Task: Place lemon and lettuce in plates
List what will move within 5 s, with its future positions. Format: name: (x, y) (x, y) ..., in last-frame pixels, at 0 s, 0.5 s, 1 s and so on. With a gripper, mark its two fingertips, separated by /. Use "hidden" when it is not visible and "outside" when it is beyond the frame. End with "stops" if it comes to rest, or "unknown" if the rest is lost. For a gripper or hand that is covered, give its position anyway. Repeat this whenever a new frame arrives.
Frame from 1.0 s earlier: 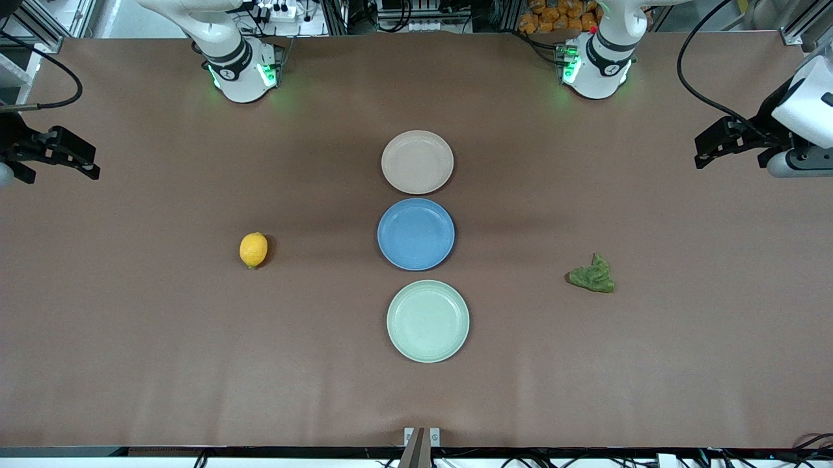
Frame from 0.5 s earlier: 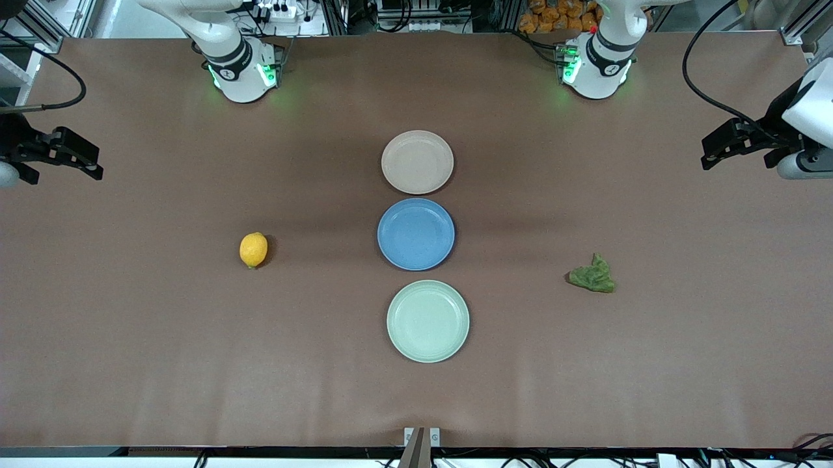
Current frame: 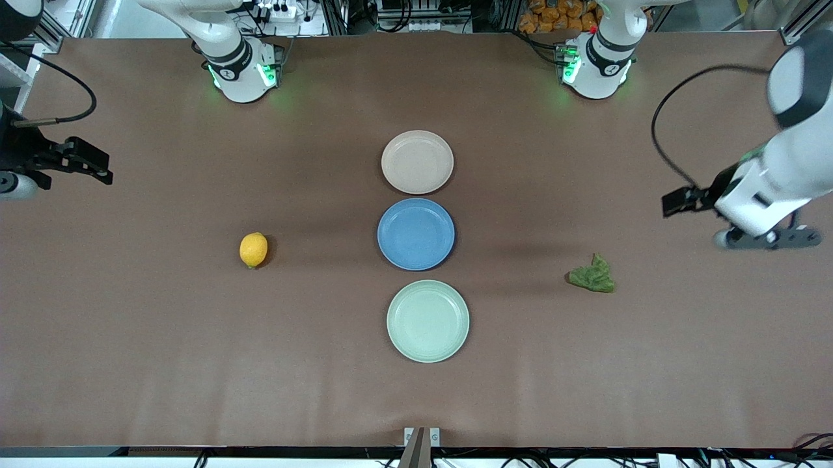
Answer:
yellow lemon: (254, 250) (254, 250) (254, 250) (254, 250) (254, 250) (254, 250) (256, 250) (260, 247) (306, 225) (374, 187) (410, 165)
green lettuce leaf: (592, 276) (592, 276) (592, 276) (592, 276) (596, 279) (599, 283) (578, 293) (510, 286) (446, 307) (440, 316) (444, 319)
robot's left gripper: (666, 213)/(715, 212) (624, 252)/(664, 251) (595, 270)/(629, 269) (585, 271)/(617, 269) (590, 277)/(609, 275) (601, 282)/(602, 282) (587, 291)/(588, 290) (507, 279)/(509, 279) (449, 298)/(451, 298) (440, 308)/(442, 308) (426, 310)/(450, 308)
robot's right gripper: (53, 184)/(110, 180) (90, 202)/(142, 197) (144, 241)/(188, 235) (206, 259)/(242, 253) (221, 260)/(254, 257) (239, 257)/(271, 253) (243, 253)/(274, 251) (253, 246)/(275, 245) (297, 225)/(320, 226) (363, 186)/(386, 189) (400, 155)/(423, 157)

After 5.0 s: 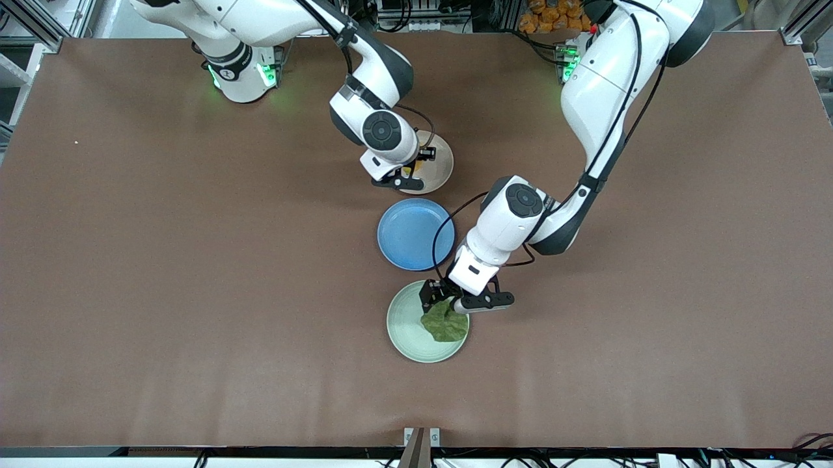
robot's left gripper: (426, 310)/(450, 308) (454, 308)/(491, 300) (559, 272)/(604, 263) (650, 219)/(702, 211) (674, 213)/(726, 205) (689, 203)/(740, 193) (708, 183)/(760, 172) (714, 170)/(767, 161) (704, 167)/(757, 158) stops
robot's right gripper: (400, 155)/(423, 157) (403, 160)/(428, 163) (402, 173)/(435, 178) (333, 200)/(371, 206) (244, 227)/(286, 239) (146, 225)/(195, 231) (90, 197)/(145, 204) (48, 187)/(108, 193) (24, 181)/(84, 190) (26, 183)/(86, 191) (36, 185)/(96, 189)

